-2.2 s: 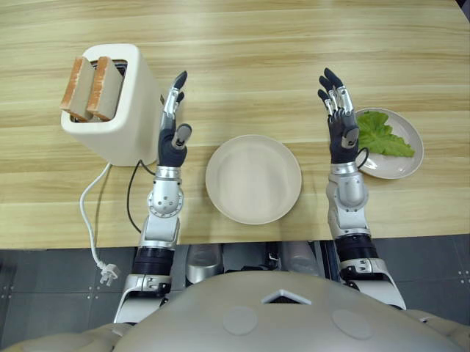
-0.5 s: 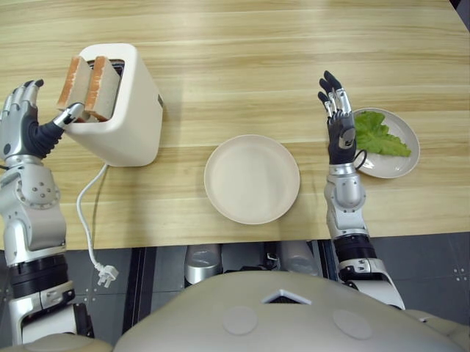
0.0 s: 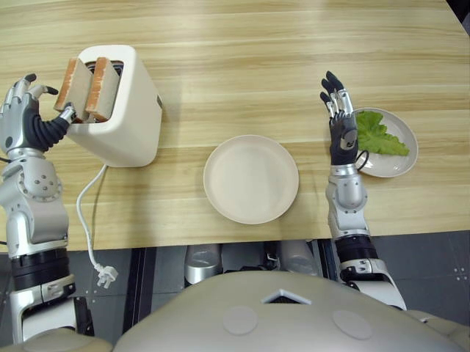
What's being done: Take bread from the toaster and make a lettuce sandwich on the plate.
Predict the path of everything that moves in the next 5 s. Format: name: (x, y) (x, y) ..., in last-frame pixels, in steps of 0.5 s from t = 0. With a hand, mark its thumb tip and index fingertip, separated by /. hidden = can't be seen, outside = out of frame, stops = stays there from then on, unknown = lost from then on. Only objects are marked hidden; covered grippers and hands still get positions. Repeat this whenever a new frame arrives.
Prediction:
slice of bread: (76, 92) (86, 88) (77, 61) (134, 43) (249, 162) (250, 177) (246, 180) (237, 176) stops
green lettuce leaf: (377, 136) (377, 136) (377, 137) (377, 136) (372, 132) (370, 130) (370, 127) (367, 120) (337, 118) (275, 136) (213, 153)
large beige plate: (252, 179) (252, 179) (252, 179) (253, 179) (250, 179) (248, 178) (243, 174) (237, 169) stops
small glossy plate: (380, 143) (380, 143) (381, 143) (381, 144) (376, 139) (374, 137) (375, 132) (379, 127) stops
left robot hand: (70, 106)/(57, 92) (95, 112)/(73, 93) (64, 72)/(44, 62) (95, 36)/(73, 44) (230, 155)/(225, 139) (238, 166)/(236, 151) (237, 165)/(235, 148) (231, 156)/(228, 138) (213, 143)/(206, 119) (162, 113)/(142, 77) (111, 83)/(77, 35)
right robot hand: (351, 136)/(328, 72) (352, 136)/(329, 71) (352, 133)/(333, 68) (357, 130)/(364, 66) (367, 152)/(390, 110) (363, 154)/(382, 118) (366, 146)/(376, 118) (371, 127)/(372, 108) (340, 119)/(339, 104) (278, 135)/(273, 121) (217, 151)/(207, 138)

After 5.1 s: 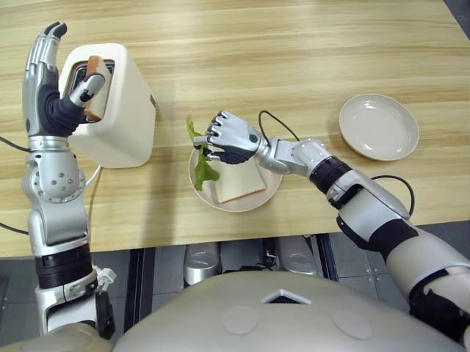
slice of bread: (98, 89) (98, 89) (98, 89) (98, 89) (97, 81) (97, 72) (96, 63) (156, 100) (217, 136) (241, 158) (241, 170)
green lettuce leaf: (201, 157) (192, 166) (228, 168) (231, 171) (233, 171) (234, 171) (235, 172) stops
left robot hand: (101, 77)/(65, 26) (93, 84)/(46, 45) (98, 85)/(53, 48) (98, 84)/(52, 46) (95, 75)/(58, 45) (92, 67)/(63, 44) (89, 59)/(68, 43) (148, 87)/(132, 76) (206, 115)/(196, 108) (231, 134)/(222, 129) (233, 148)/(224, 143)
right robot hand: (205, 154)/(194, 142) (213, 160)/(202, 149) (250, 166)/(237, 153) (250, 175)/(236, 153) (260, 165)/(244, 132) (269, 154)/(253, 111) (278, 144)/(261, 91) (285, 165)/(263, 102) (292, 187)/(264, 113) (286, 207)/(253, 138) (270, 228)/(234, 171)

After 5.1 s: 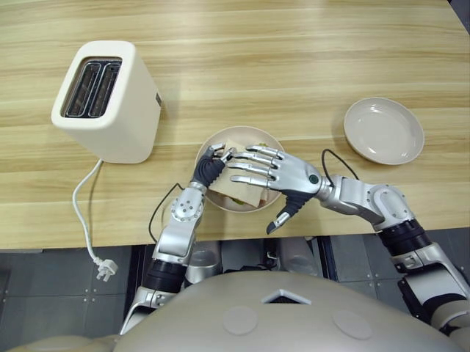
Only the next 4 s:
slice of bread: (242, 175) (242, 173) (242, 172) (246, 167) (250, 161) (254, 142) (258, 123) (265, 96) (266, 91)
slice of bread: (241, 172) (241, 170) (242, 167) (249, 160) (258, 151) (260, 132) (262, 114) (269, 87) (270, 82)
green lettuce leaf: (238, 173) (239, 171) (239, 170) (243, 165) (247, 159) (250, 139) (254, 120) (260, 94) (261, 88)
large beige plate: (241, 169) (241, 168) (242, 167) (244, 165) (246, 161) (250, 140) (255, 119) (261, 92) (262, 87)
left robot hand: (234, 150)/(225, 146) (195, 121)/(193, 106) (156, 92)/(161, 67) (175, 103)/(182, 81) (208, 124)/(217, 108) (222, 139)/(228, 125) (235, 154)/(239, 143) (223, 122)/(224, 110) (181, 108)/(191, 81)
right robot hand: (267, 232)/(230, 178) (267, 226)/(235, 180) (267, 220)/(241, 182) (284, 178)/(267, 151) (304, 125)/(298, 111) (291, 145)/(285, 132) (277, 165)/(271, 153) (266, 145)/(271, 128) (323, 136)/(307, 84)

